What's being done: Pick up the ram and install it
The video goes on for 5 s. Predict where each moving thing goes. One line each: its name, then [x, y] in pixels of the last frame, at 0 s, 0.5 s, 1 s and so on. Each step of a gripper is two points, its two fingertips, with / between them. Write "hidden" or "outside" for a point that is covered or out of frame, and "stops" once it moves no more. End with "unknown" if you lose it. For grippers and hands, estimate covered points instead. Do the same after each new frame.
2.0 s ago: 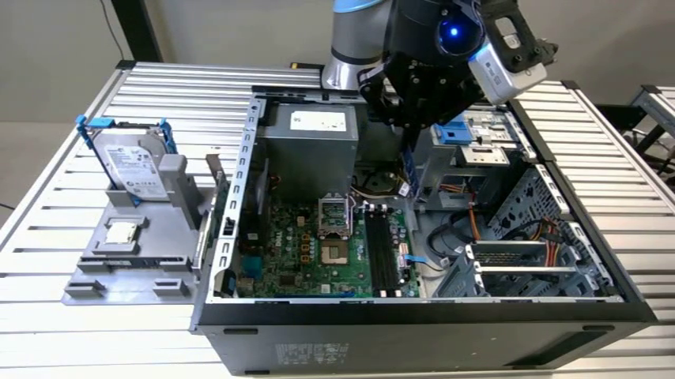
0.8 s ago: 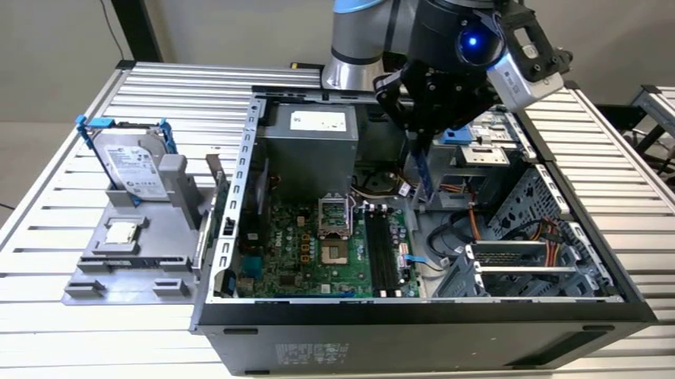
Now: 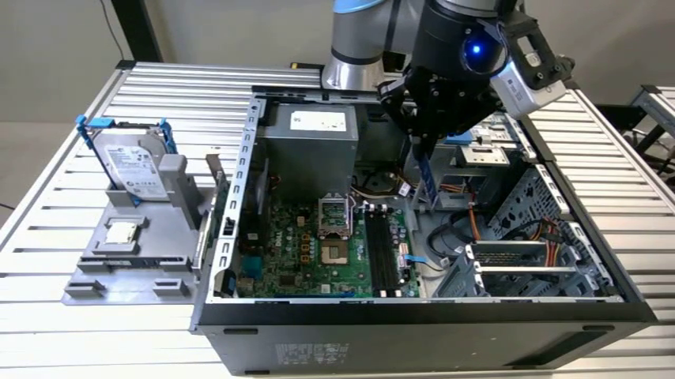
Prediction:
blue RAM stick: [426, 177] [426, 179] [425, 181] [423, 186] [422, 191] [420, 195] [418, 199] [417, 203] [416, 207] [415, 211] [412, 214]
gripper: [421, 156]/[421, 156] [421, 156]/[421, 156] [419, 160]/[419, 160] [418, 165]/[418, 165] [416, 170]/[416, 170] [415, 174]/[415, 174] [413, 179]/[413, 179] [412, 183]/[412, 183] [410, 188]/[410, 188] [409, 192]/[409, 192] [407, 197]/[407, 197]

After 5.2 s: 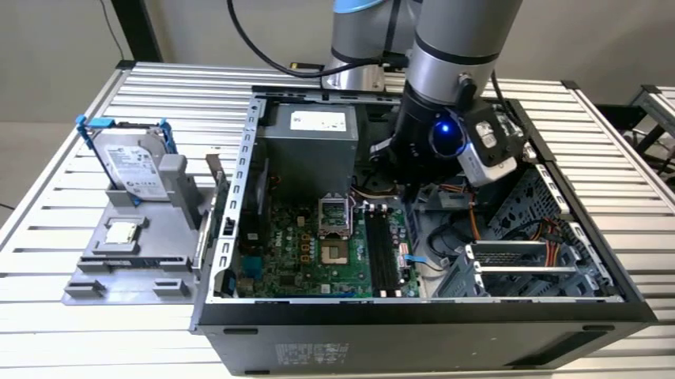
blue RAM stick: [411, 216] [409, 220] [408, 224] [407, 227] [407, 230] [407, 231] [405, 232] [403, 233] [402, 235] stops
gripper: [407, 198]/[407, 198] [405, 202]/[405, 202] [404, 207]/[404, 207] [404, 211]/[404, 211] [404, 214]/[404, 214] [404, 215]/[404, 215] [403, 218]/[403, 218] [400, 220]/[400, 220] [399, 222]/[399, 222] stops

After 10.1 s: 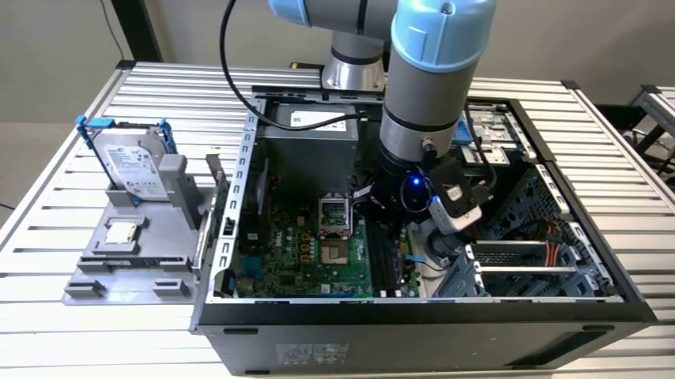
gripper: [392, 234]/[392, 234] [391, 235]/[391, 235] [391, 234]/[391, 234] [391, 235]/[391, 235] [391, 235]/[391, 235] [391, 235]/[391, 235] [391, 236]/[391, 236] [391, 237]/[391, 237] [391, 237]/[391, 237] [420, 231]/[364, 233] [421, 229]/[364, 231]

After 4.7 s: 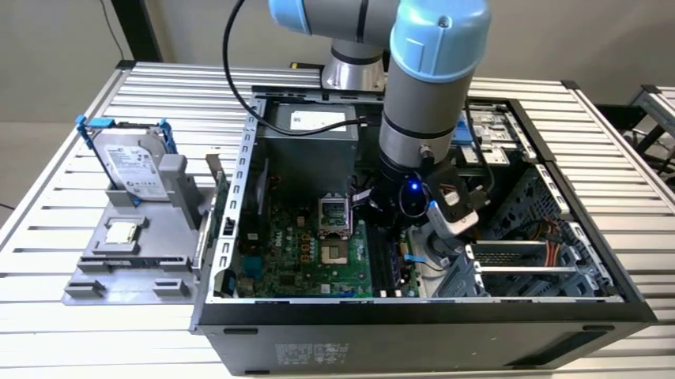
gripper: [420, 231]/[364, 233] [423, 226]/[365, 227] [426, 219]/[367, 220] [427, 219]/[367, 220] [396, 225]/[396, 225] stops

